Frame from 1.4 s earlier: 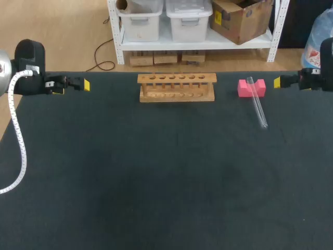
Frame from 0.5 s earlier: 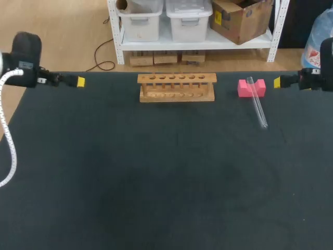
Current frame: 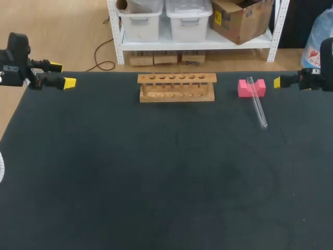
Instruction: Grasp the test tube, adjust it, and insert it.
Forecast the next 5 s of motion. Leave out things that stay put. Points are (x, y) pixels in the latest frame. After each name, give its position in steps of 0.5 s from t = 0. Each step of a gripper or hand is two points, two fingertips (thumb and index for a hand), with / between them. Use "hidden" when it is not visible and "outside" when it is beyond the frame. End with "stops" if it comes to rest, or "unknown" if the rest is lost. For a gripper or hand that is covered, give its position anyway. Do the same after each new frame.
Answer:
robot's left gripper: (60, 70)/(72, 82) (77, 68)/(80, 84) (88, 68)/(91, 83) stops
robot's right gripper: (276, 85)/(301, 87) (276, 85)/(300, 87) (276, 85)/(300, 87) (276, 85)/(300, 87) (271, 84)/(297, 81) (270, 87)/(296, 83) (260, 93)/(287, 87) (250, 101)/(277, 95) (244, 106)/(270, 100) (247, 105)/(268, 101) (251, 105)/(262, 103)

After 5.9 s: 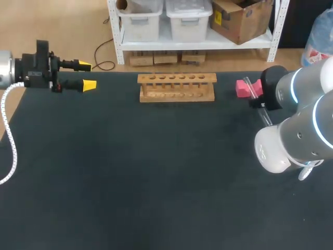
clear glass test tube: (258, 102) (260, 98) (256, 93) (239, 81) (213, 80) (206, 83) (201, 84) (198, 85) stops
robot's right gripper: (255, 104)/(261, 103) (257, 100)/(263, 99) (253, 94)/(259, 94) (236, 83)/(242, 82) (210, 83)/(217, 82) (202, 85)/(209, 84) (197, 86)/(203, 85) (196, 87)/(202, 87) (195, 88)/(201, 87) (194, 90)/(200, 89) (194, 91)/(200, 91)

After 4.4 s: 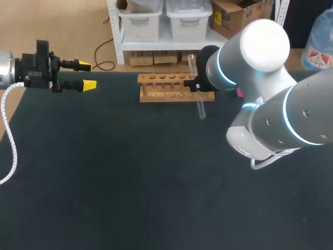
clear glass test tube: (197, 86) (197, 86) (198, 86) (204, 81) (209, 77) (213, 74) (214, 74) (213, 74) (213, 74) (213, 74) (212, 77)
human hand: outside outside outside outside outside (202, 43)/(203, 70) (213, 60)/(213, 86) (213, 60)/(210, 85) (244, 29)/(238, 42) (255, 4)/(250, 12) outside
robot's right gripper: (194, 89)/(200, 89) (194, 91)/(200, 91) (195, 89)/(201, 89) (200, 84)/(206, 83) (206, 77)/(213, 77) (211, 77)/(217, 76) stops

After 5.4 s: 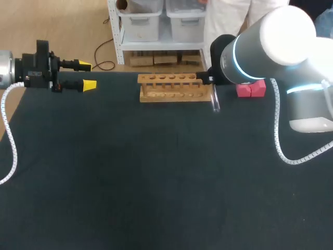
clear glass test tube: (210, 80) (203, 84) (198, 86) (196, 88) (195, 89) (197, 84) (206, 75) (215, 72) stops
robot's right gripper: (207, 82)/(214, 81) (201, 86)/(207, 86) (196, 89)/(202, 88) (194, 91)/(200, 90) (192, 93)/(198, 92) (192, 89)/(198, 89) (204, 78)/(210, 78) (212, 75)/(218, 76) stops

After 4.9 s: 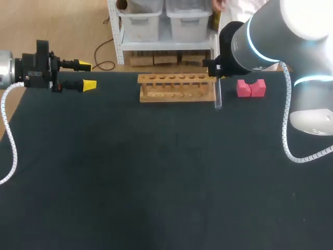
clear glass test tube: (216, 71) (216, 72) (216, 73) (216, 74) (216, 74) (216, 74) (215, 71) (211, 63) (201, 68) (190, 80) (192, 86)
human hand: (225, 3)/(222, 11) (216, 41)/(214, 73) (215, 57)/(216, 96) (215, 57)/(220, 97) (197, 23)/(193, 39) outside outside outside outside outside outside
robot's right gripper: (213, 75)/(219, 76) (213, 76)/(219, 76) (213, 76)/(219, 76) (213, 76)/(219, 76) (213, 76)/(219, 76) (213, 76)/(219, 76) (211, 76)/(218, 77) (209, 63)/(215, 63) (195, 71)/(201, 71) (186, 83)/(192, 84) (190, 88)/(196, 89)

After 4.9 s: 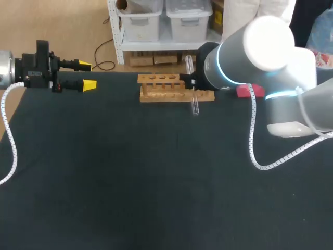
clear glass test tube: (192, 85) (193, 87) (192, 89) (191, 90) (190, 91) (192, 85) (201, 69) (206, 58) (207, 57) (205, 53) (204, 47)
robot's right gripper: (189, 87)/(195, 88) (190, 90)/(196, 90) (189, 92)/(195, 92) (188, 93)/(194, 93) (187, 94)/(193, 94) (188, 89)/(194, 90) (197, 70)/(203, 71) (203, 61)/(209, 61) (204, 60)/(210, 61) (202, 56)/(208, 57) (198, 50)/(204, 51)

